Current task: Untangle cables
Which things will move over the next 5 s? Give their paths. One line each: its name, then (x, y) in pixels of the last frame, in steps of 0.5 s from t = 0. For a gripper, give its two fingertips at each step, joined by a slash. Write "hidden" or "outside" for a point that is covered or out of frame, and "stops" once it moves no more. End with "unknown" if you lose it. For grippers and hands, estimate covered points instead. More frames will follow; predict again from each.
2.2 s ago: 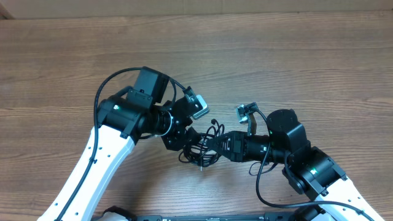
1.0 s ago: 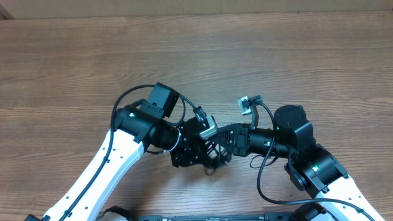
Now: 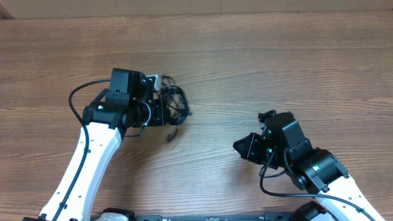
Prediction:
tangled black cable bundle: (173, 105) (196, 125) (200, 129) (202, 133) (197, 122) (150, 109) (162, 108) (177, 119) (182, 135) (192, 149) (210, 160)
robot's left gripper: (169, 113)/(169, 113) (187, 130)/(187, 130) (191, 133)/(191, 134) (195, 140)/(195, 140) (189, 126)/(189, 126) (137, 109)/(138, 109) (154, 108)/(154, 108) (173, 123)/(173, 123) (169, 137)/(169, 137) (186, 161)/(186, 161) (200, 171)/(200, 171)
robot's right gripper: (236, 146)/(236, 146) (215, 119)/(223, 119) (197, 117)/(202, 116) (195, 118)/(198, 119) (196, 117)/(196, 117) (195, 124)/(195, 124) (214, 141)/(214, 141) (225, 153)/(225, 153) (233, 154)/(233, 154) (261, 164)/(261, 164) (249, 157)/(257, 152)

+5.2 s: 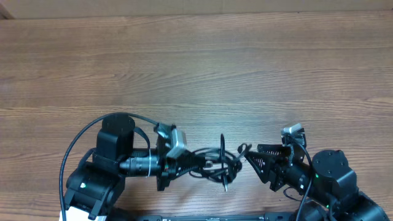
tangled black cable bundle: (217, 164) (191, 126) (196, 131) (198, 143) (201, 155) (202, 160) (202, 160) (202, 160) (203, 163) (208, 171) (209, 174)
robot's left gripper: (203, 162)/(203, 162) (180, 131)/(180, 132) (183, 135)/(185, 137) (184, 136)/(187, 141) (178, 148)/(199, 162) (162, 169)/(189, 164) (150, 170)/(175, 153) (169, 159)/(169, 159) (181, 147)/(181, 147) (197, 168)/(197, 168) (193, 170)/(204, 165)
robot's right gripper: (247, 153)/(257, 147) (245, 152)/(258, 146) (246, 152)/(259, 146) (240, 141)/(253, 136) (236, 141)/(249, 138) (239, 148)/(252, 145) (240, 152)/(254, 149) stops

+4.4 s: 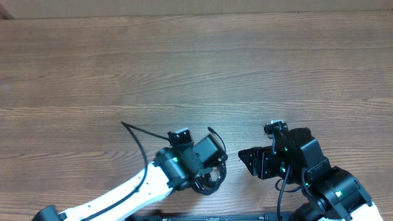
tangled black cable bundle: (208, 170) (210, 174) (204, 177) (198, 180) (196, 182) (196, 182) (196, 169) (197, 148) (198, 127) (197, 123) (195, 129)
robot's left gripper: (195, 164)/(195, 164) (196, 169)/(201, 166) (185, 179)/(186, 178) (193, 171)/(211, 157) (173, 142)/(181, 138) (165, 140)/(196, 146) (175, 170)/(194, 179) (181, 182)/(194, 188) (192, 155)/(193, 155) (174, 124)/(204, 123) (171, 120)/(186, 119)
robot's right gripper: (241, 154)/(255, 152) (241, 154)/(255, 151) (241, 154)/(255, 151) (241, 154)/(256, 152) (241, 154)/(257, 151) (241, 154)/(257, 151) (241, 153)/(258, 150) (242, 152)/(259, 149) (241, 152)/(258, 149) (240, 149)/(258, 150) (238, 147)/(257, 148)

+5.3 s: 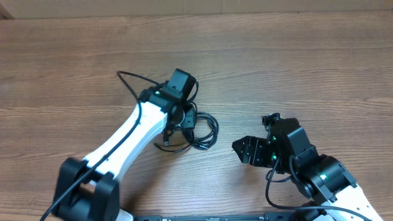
tangled black cable bundle: (195, 129) (198, 130) (191, 133) (186, 121) (182, 109) (175, 114) (168, 118) (167, 121) (166, 123) (168, 120) (178, 119)
robot's left gripper: (174, 123)/(189, 122) (179, 135)/(191, 132) (180, 136)/(181, 136) (173, 111)/(173, 111) (170, 111)/(170, 111) (162, 119)/(162, 119) (155, 120)/(155, 120) (153, 126)/(153, 126) (154, 128)/(154, 128) (149, 126)/(149, 126) (168, 115)/(168, 114)
robot's right gripper: (235, 145)/(254, 148) (232, 141)/(250, 143) (226, 143)/(243, 148) (225, 147)/(236, 153) (229, 152)/(229, 152) (220, 153)/(220, 153) (195, 153)/(200, 152) (173, 147)/(182, 145) (166, 156)/(174, 152) (179, 159)/(179, 159) (207, 152)/(207, 152)

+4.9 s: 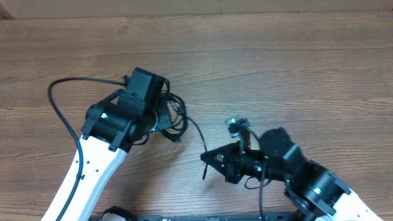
tangled black cable bundle: (171, 117) (204, 126) (211, 130) (211, 126) (207, 124) (203, 121) (198, 120) (192, 122) (191, 124) (191, 125) (186, 122)
robot's left gripper: (158, 116)/(158, 116) (193, 126)/(193, 126) (203, 130)/(203, 130) (204, 125)/(204, 125) (197, 121)/(198, 121) (197, 121)/(197, 121) (200, 110)/(200, 110) (197, 108)/(197, 108) (185, 115)/(185, 115) (184, 117)/(184, 117) (180, 115)/(180, 115)
robot's right gripper: (203, 156)/(203, 156) (213, 134)/(213, 134) (224, 116)/(224, 116) (221, 113)/(221, 113) (228, 107)/(228, 107) (219, 110)/(219, 110) (206, 122)/(206, 122) (202, 119)/(223, 126) (231, 139)/(252, 142) (202, 161)/(225, 152) (188, 141)/(218, 136)

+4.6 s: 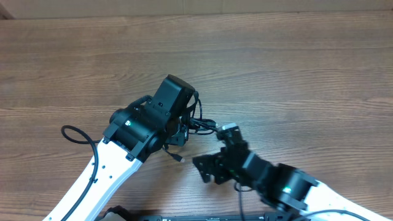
tangled black cable bundle: (191, 126) (185, 121) (178, 115) (173, 113) (170, 116) (167, 119) (172, 123) (171, 124) (173, 116) (176, 105) (177, 110)
robot's left gripper: (184, 117)/(184, 117) (176, 113)/(176, 113) (170, 101)/(170, 101) (169, 102)/(169, 102) (170, 105)/(170, 105) (167, 98)/(167, 98) (165, 95)/(165, 94) (153, 92)/(153, 92) (161, 95)/(161, 95) (170, 93)/(170, 93) (171, 94)/(171, 94)
robot's right gripper: (196, 159)/(221, 150) (188, 137)/(219, 133) (177, 130)/(194, 125) (181, 115)/(196, 111) (184, 111)/(185, 111) (163, 140)/(163, 140) (181, 157)/(181, 157) (190, 164)/(190, 164) (168, 154)/(168, 154) (177, 164)/(188, 157) (176, 165)/(188, 160)

